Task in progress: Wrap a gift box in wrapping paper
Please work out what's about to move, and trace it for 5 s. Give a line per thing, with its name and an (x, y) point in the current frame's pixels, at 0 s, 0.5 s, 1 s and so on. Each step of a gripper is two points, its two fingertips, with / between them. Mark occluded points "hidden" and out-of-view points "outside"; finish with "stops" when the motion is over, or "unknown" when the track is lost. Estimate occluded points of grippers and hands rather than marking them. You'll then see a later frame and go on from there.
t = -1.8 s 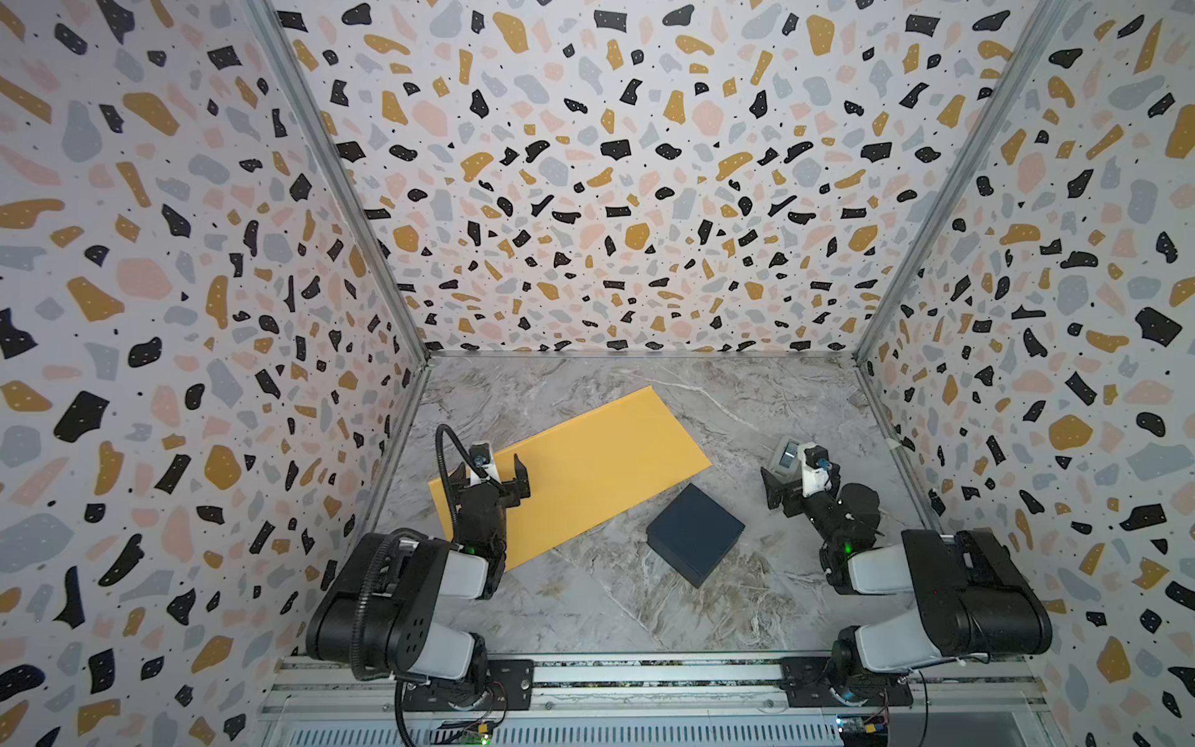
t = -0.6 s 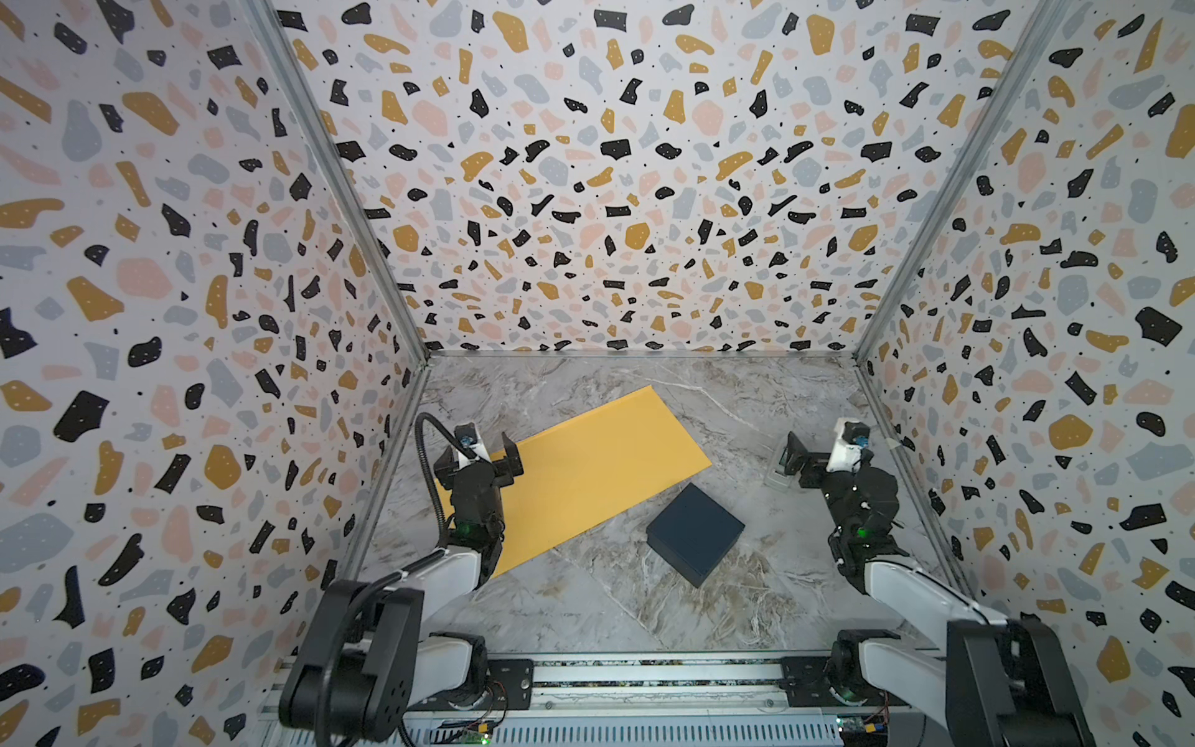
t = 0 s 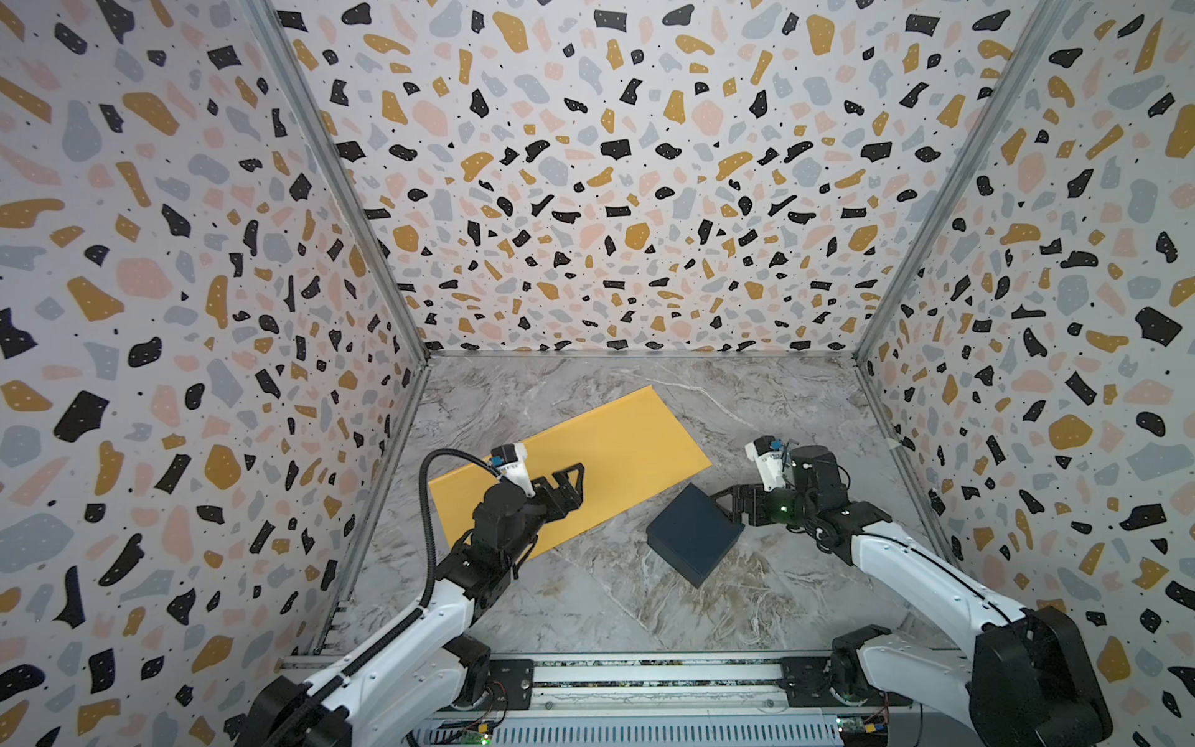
dark blue gift box: (695, 534) (695, 534) (667, 537) (644, 539) (642, 538) (636, 525) (621, 493) (600, 479) (582, 468) stops
robot's left gripper: (547, 479)/(581, 467) (617, 550)/(649, 543) (637, 538)/(664, 530) (598, 525)/(631, 519) (603, 541)/(635, 536) (608, 538)/(634, 533) (595, 503)/(621, 495) (564, 482)/(589, 469) (541, 468)/(568, 449) (506, 474)/(535, 450) (498, 495)/(525, 469)
robot's right gripper: (711, 499)/(742, 496) (703, 514)/(731, 513) (688, 534)/(710, 534) (678, 526)/(702, 528) (655, 541)/(676, 540) (649, 526)/(668, 526) (630, 485)/(649, 486) (597, 457)/(615, 459) (616, 445)/(640, 448) (684, 448)/(710, 450) (673, 457)/(695, 461)

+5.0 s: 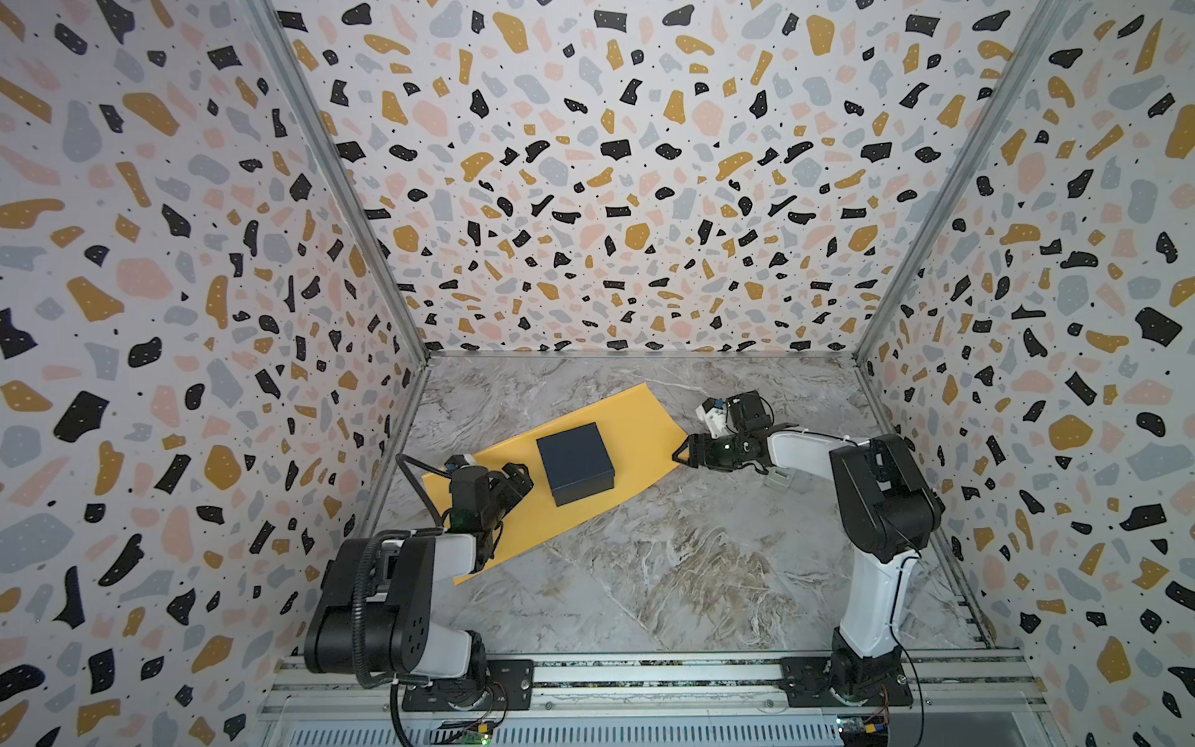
dark blue gift box: (575, 463) (576, 463) (578, 463) (585, 466) (616, 480) (640, 491) stops
yellow-orange wrapping paper: (562, 476) (563, 476) (565, 476) (573, 478) (607, 486) (635, 493) stops
robot's left gripper: (498, 495)/(525, 469) (498, 495)/(525, 468) (498, 495)/(525, 469) (506, 484)/(531, 459) (517, 497)/(544, 475) (518, 494)/(545, 473) (535, 497)/(559, 484) (518, 529)/(543, 514) (534, 480)/(563, 467) (577, 490)/(607, 482) (596, 496)/(621, 489)
robot's right gripper: (672, 457)/(695, 461) (670, 440)/(688, 449) (672, 442)/(684, 449) (694, 459)/(694, 460) (740, 535)/(741, 536) (750, 535)/(750, 535) (749, 534)/(750, 535) (750, 531)/(751, 532) (749, 496)/(774, 500) (664, 508)/(690, 503) (649, 497)/(670, 496)

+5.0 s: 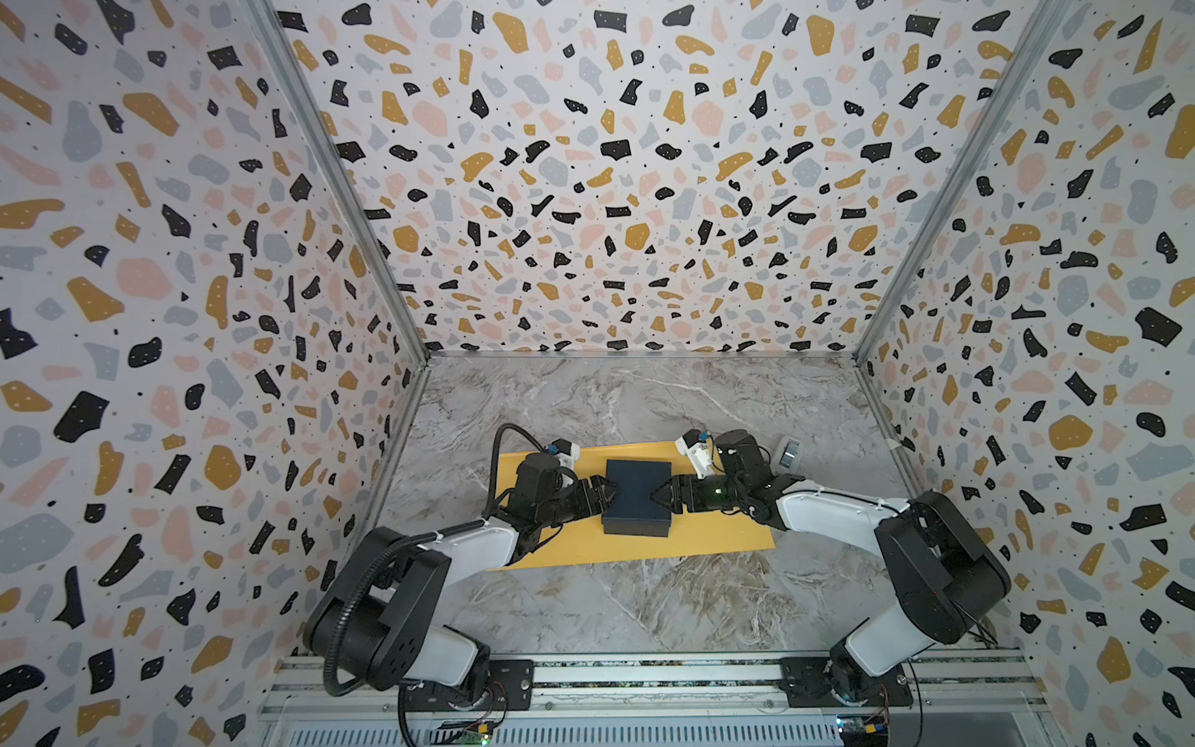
dark blue gift box: (639, 497) (627, 489) (627, 489) (627, 489) (627, 489) (627, 488) (626, 484) stops
robot's left gripper: (596, 496)/(621, 489) (599, 490)/(622, 482) (569, 463)/(606, 460) (609, 461)/(648, 496) (656, 475)/(665, 524) (661, 471)/(665, 516) (655, 465)/(662, 508) (654, 461)/(662, 506) (633, 466)/(636, 512) (624, 464)/(624, 509) (622, 463)/(623, 507)
robot's right gripper: (649, 497)/(670, 496) (641, 481)/(659, 481) (690, 473)/(707, 475) (714, 508)/(724, 511) stops

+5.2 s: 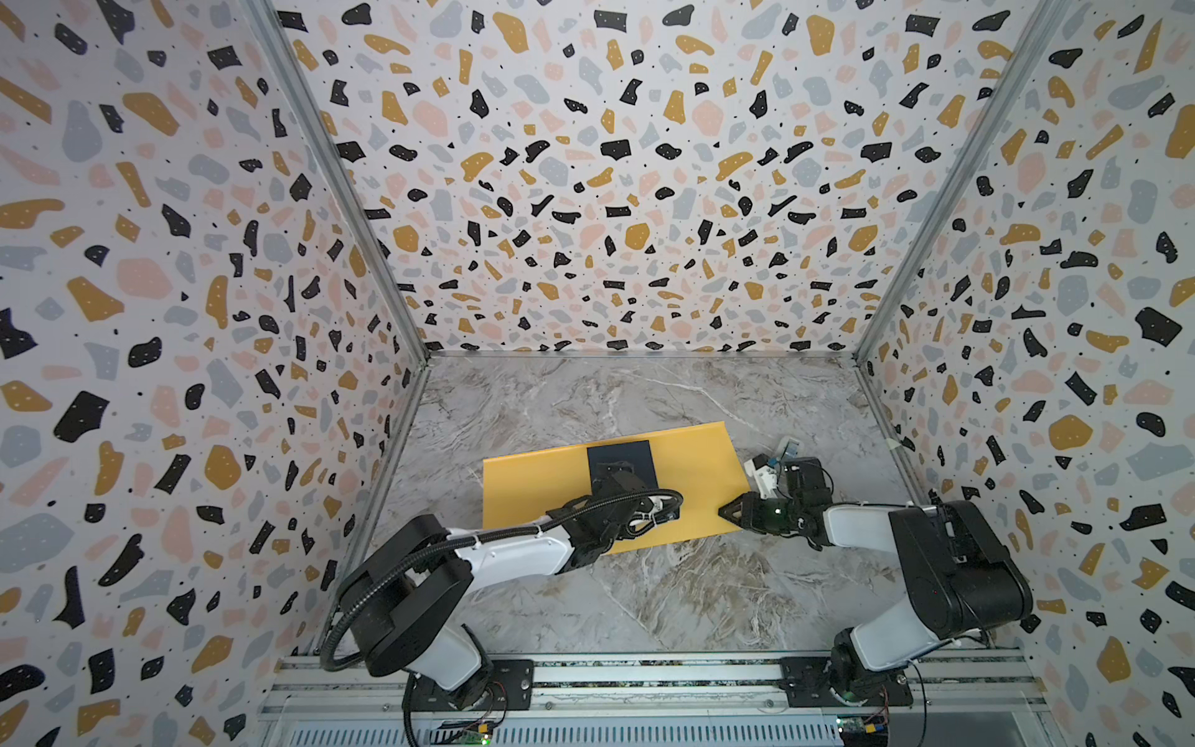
yellow-orange wrapping paper: (618, 495) (618, 495) (618, 495) (618, 495) (617, 495) (614, 495) (614, 495) (611, 495) (600, 495) (591, 496) (587, 497)
robot's left gripper: (624, 464)/(626, 510) (633, 445)/(658, 492) (559, 445)/(603, 446) (568, 453)/(609, 448) (568, 454)/(608, 450) (566, 451)/(607, 449) (565, 455)/(606, 452) (568, 460)/(607, 456) (585, 459)/(621, 452) (607, 455)/(641, 447) (629, 451)/(650, 446)
robot's right gripper: (719, 513)/(725, 515) (725, 490)/(738, 493) (737, 497)/(765, 505) (735, 514)/(764, 522) (726, 508)/(748, 517) (721, 481)/(739, 486) (729, 488)/(742, 494) (734, 493)/(736, 494) (703, 484)/(704, 484) (673, 488)/(673, 488) (661, 496)/(662, 496)

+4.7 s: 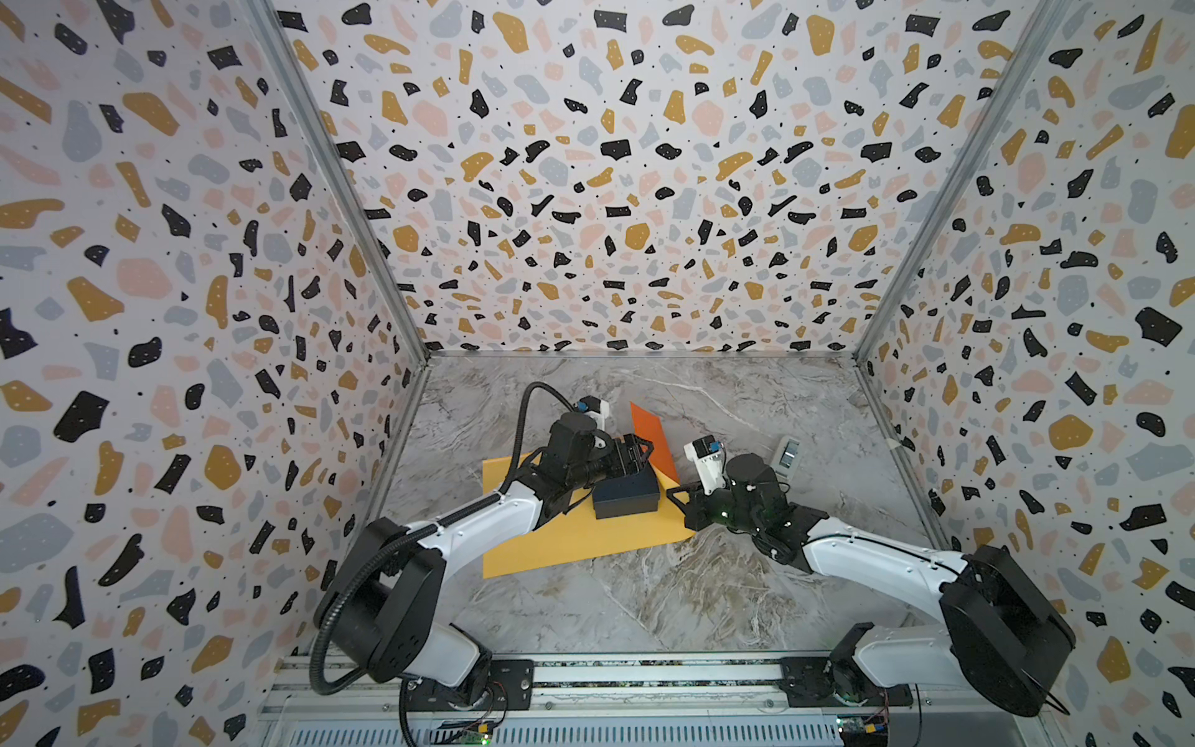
robot's left gripper: (621, 454)/(652, 446) (631, 451)/(646, 447) (637, 449)/(641, 447) (637, 447)/(638, 447) (619, 444)/(619, 443) (607, 454)/(607, 454) (601, 458)/(602, 458) (598, 458)/(599, 458) (593, 459)/(594, 458) stops
robot's right gripper: (667, 493)/(668, 493) (659, 497)/(660, 497) (655, 498)/(656, 497) (650, 503)/(664, 495) (682, 476)/(700, 467) (659, 468)/(687, 463) (639, 470)/(668, 467) (630, 472)/(660, 468) (626, 470)/(656, 466) stops

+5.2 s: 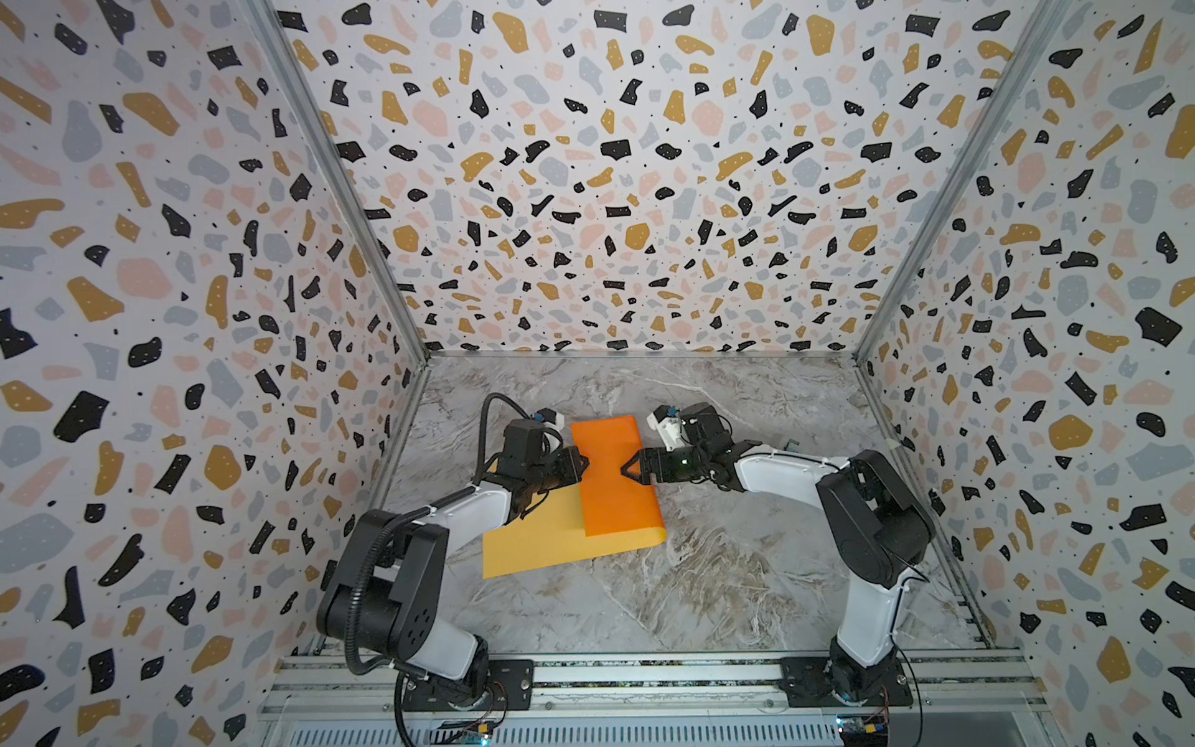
yellow-orange wrapping paper: (575, 497) (575, 497) (573, 499) (573, 499) (571, 495) (592, 503) (611, 519) stops
robot's left gripper: (587, 462)/(588, 462) (586, 464)/(587, 464) (567, 469)/(584, 464) (575, 479)/(595, 471) (590, 475)/(600, 472) (609, 483)/(618, 480) (629, 502)/(638, 500) stops
robot's right gripper: (622, 470)/(650, 469) (623, 472)/(650, 471) (623, 473)/(649, 472) (623, 473)/(649, 472) (624, 475)/(650, 473) (643, 485)/(670, 484) (686, 495)/(712, 497) (679, 509)/(703, 510) (682, 500)/(703, 501) (679, 495)/(698, 495) (677, 491)/(696, 492)

